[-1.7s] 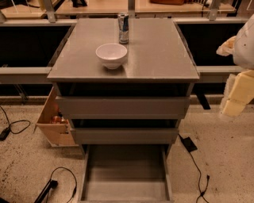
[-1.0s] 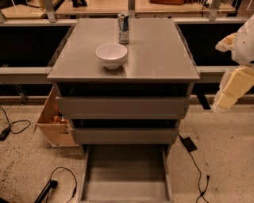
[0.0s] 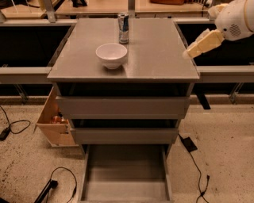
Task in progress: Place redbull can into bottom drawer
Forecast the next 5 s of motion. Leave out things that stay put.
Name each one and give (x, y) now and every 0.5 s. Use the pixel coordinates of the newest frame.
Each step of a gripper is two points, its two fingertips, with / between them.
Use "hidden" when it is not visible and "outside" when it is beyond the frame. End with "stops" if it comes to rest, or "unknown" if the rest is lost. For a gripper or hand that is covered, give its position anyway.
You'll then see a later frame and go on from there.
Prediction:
robot gripper with yellow fingers: (185, 55)/(209, 12) (184, 54)/(209, 11) (175, 47)/(201, 9) (163, 38)/(191, 7) (157, 34)/(187, 7) (152, 33)/(181, 9) (140, 35)/(167, 14) (127, 37)/(152, 19) (118, 34)/(142, 20) (111, 32)/(135, 20) (109, 30)/(131, 19)

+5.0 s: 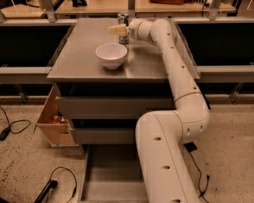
blue and silver Red Bull can: (123, 28) (123, 28) (123, 28) (124, 27) (131, 20) (149, 9) hidden hidden hidden (238, 2) (234, 3)
robot gripper with yellow fingers: (109, 30)/(131, 19) (114, 27)/(123, 20) (116, 26)/(120, 21) (117, 24)/(120, 20) (123, 17)/(127, 13) (141, 4)/(144, 3) outside outside outside outside outside

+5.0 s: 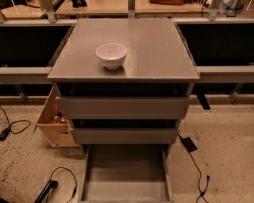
blue and silver Red Bull can: (234, 3) (224, 25) (213, 50) (202, 76) (198, 84) (180, 104) (168, 121) (160, 134) (154, 139) (144, 145) (133, 153)
robot gripper with yellow fingers: outside (208, 29)/(219, 23) (202, 46)/(214, 40) (191, 73)/(206, 66) (189, 82)/(203, 75) (172, 103)/(185, 96) (161, 121)/(172, 113) (154, 134)/(164, 127) (148, 139)/(158, 132) (138, 145)/(147, 138) (128, 154)/(136, 146)

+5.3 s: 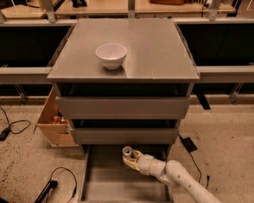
blue and silver Red Bull can: (127, 157) (126, 158) (122, 163) (120, 169) (119, 172) (119, 173) (119, 177) stops
robot gripper with yellow fingers: (123, 158)/(130, 150) (121, 158)/(128, 150) (117, 165)/(124, 156) (115, 171)/(121, 162) (115, 174)/(120, 165) (114, 176)/(119, 165) (113, 180)/(118, 165) (116, 188)/(125, 159) (116, 187)/(125, 157) (125, 187)/(133, 154) (135, 187)/(141, 151)

